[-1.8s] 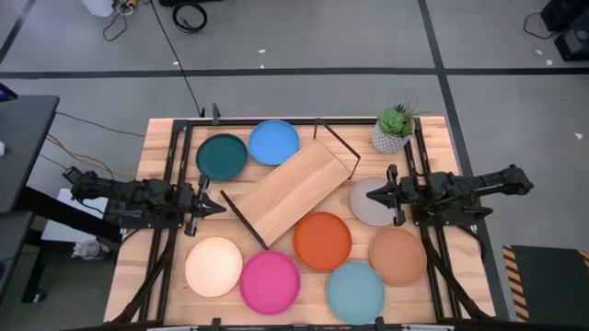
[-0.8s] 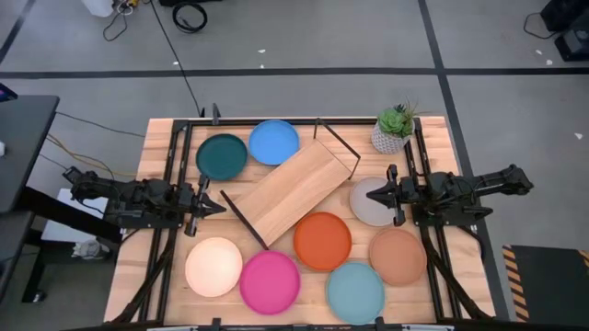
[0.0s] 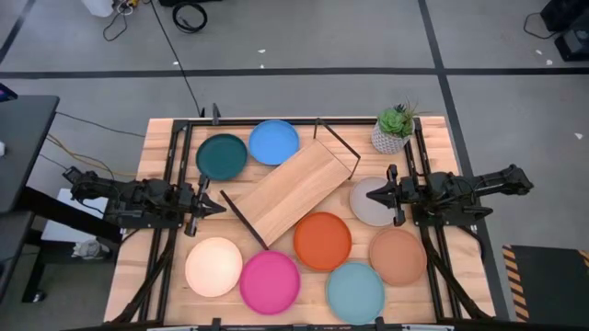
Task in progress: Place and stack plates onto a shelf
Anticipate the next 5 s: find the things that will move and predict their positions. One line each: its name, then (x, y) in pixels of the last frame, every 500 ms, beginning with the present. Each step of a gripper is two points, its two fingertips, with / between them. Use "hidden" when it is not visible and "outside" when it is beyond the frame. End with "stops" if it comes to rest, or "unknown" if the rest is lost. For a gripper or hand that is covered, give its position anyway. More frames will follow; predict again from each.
light gray plate: (375, 201) (375, 201) (375, 201) (375, 201) (375, 201) (375, 201) (376, 201) (371, 201) (361, 200) (341, 181) (320, 163)
robot's left gripper: (226, 210)/(226, 210) (225, 209)/(225, 209) (220, 203)/(220, 203) (219, 196)/(219, 196) (211, 176)/(210, 179) (204, 178)/(204, 186) (203, 191)/(200, 199) (205, 193)/(202, 200) (205, 193)/(203, 200) (209, 191)/(206, 198) (220, 189)/(218, 196)
robot's right gripper: (366, 195)/(366, 194) (367, 193)/(367, 192) (370, 189)/(370, 188) (355, 196)/(355, 196) (358, 214)/(359, 208) (361, 225)/(363, 217) (361, 224)/(363, 219) (365, 222)/(365, 222) (353, 227)/(353, 227) (328, 209)/(328, 209) (323, 189)/(323, 189)

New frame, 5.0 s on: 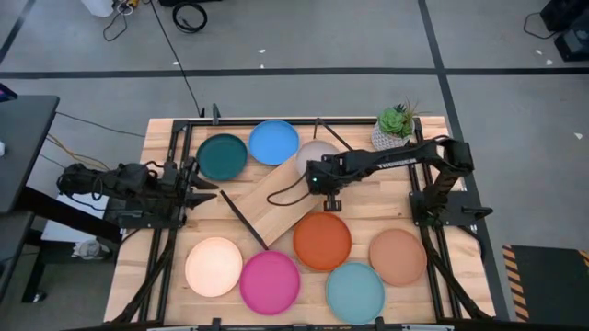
tan plate: (398, 257) (398, 257) (398, 257) (398, 257) (398, 257) (398, 257) (398, 257) (398, 257) (389, 238) (380, 220) (345, 206)
robot's right gripper: (323, 189)/(323, 189) (325, 190)/(324, 188) (326, 193)/(325, 191) (323, 201)/(323, 194) (313, 248)/(312, 239) (338, 261)/(337, 252) (367, 259)/(370, 253) (369, 257)/(374, 252) (369, 251)/(370, 250) (371, 242)/(371, 242) (352, 235)/(352, 235)

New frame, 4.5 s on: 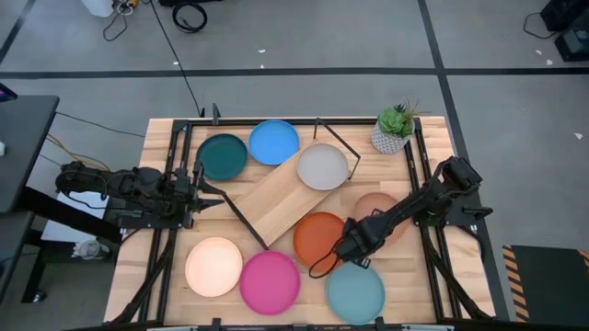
tan plate: (380, 220) (345, 206) (323, 176) (319, 164) (318, 164) (320, 165) (324, 165) stops
robot's left gripper: (227, 194)/(226, 201) (227, 194)/(226, 201) (227, 194)/(226, 201) (227, 196)/(226, 202) (227, 196)/(226, 203) (228, 192)/(227, 199) (228, 185)/(228, 192) (228, 174)/(229, 179) (242, 163)/(243, 164) (250, 151)/(251, 153) (255, 151)/(255, 160)
robot's right gripper: (371, 242)/(371, 242) (352, 235)/(352, 235) (333, 202)/(333, 202) (328, 186)/(328, 186) (328, 188)/(328, 186) (334, 189)/(332, 183) (308, 172)/(308, 167) (303, 165)/(303, 159) (300, 171)/(300, 164) (305, 174)/(305, 167) (309, 178)/(309, 172)

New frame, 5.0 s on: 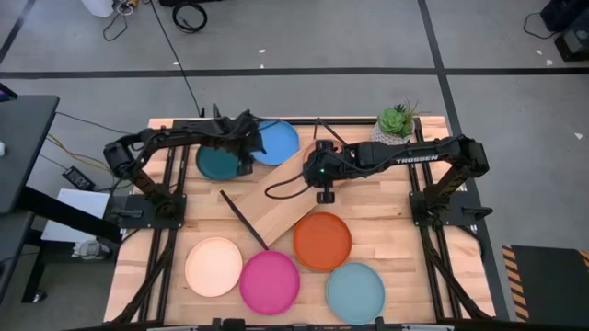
bright blue plate: (273, 142) (273, 142) (272, 141) (266, 138) (255, 145) (263, 170) (270, 192) (274, 198) stops
robot's left gripper: (255, 151)/(255, 160) (257, 154)/(256, 162) (257, 158)/(256, 159) (255, 157)/(255, 157) (257, 170)/(257, 170) (272, 199)/(272, 199) (280, 216)/(280, 216) (283, 223)/(283, 224) (283, 222)/(284, 228) (293, 189)/(293, 196) (305, 238)/(302, 245)
robot's right gripper: (309, 178)/(309, 172) (310, 179)/(311, 173) (310, 185)/(310, 179) (317, 184)/(317, 177) (325, 175)/(325, 168) (329, 171)/(329, 163) (331, 171)/(331, 163) (331, 171)/(331, 163) (331, 172)/(331, 164) (331, 173)/(331, 165) (343, 160)/(344, 152)

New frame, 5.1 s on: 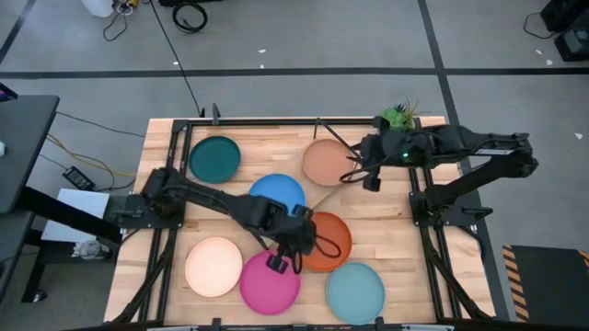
orange plate: (322, 241) (322, 241) (322, 241) (320, 240) (322, 239) (316, 226) (294, 198) (280, 198) stops
robot's left gripper: (305, 242)/(302, 249) (304, 258)/(301, 264) (306, 260)/(301, 265) (301, 258)/(300, 260) (302, 259)/(302, 259) (303, 250)/(303, 250) (292, 225)/(292, 226) (290, 220)/(290, 220) (293, 221)/(294, 222) (292, 218)/(295, 223) (283, 193)/(286, 199)

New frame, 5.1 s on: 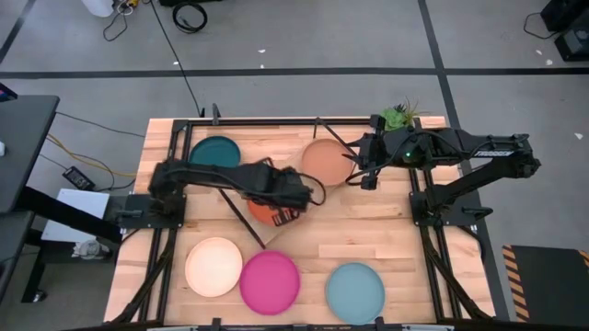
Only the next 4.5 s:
robot's left gripper: (278, 188)/(280, 193) (255, 173)/(256, 175) (240, 170)/(241, 172) (224, 171)/(226, 173) (219, 166)/(221, 167) (234, 157)/(235, 158) (236, 153)/(243, 157) (235, 156)/(240, 160) (239, 161)/(239, 161) (243, 158)/(244, 159)

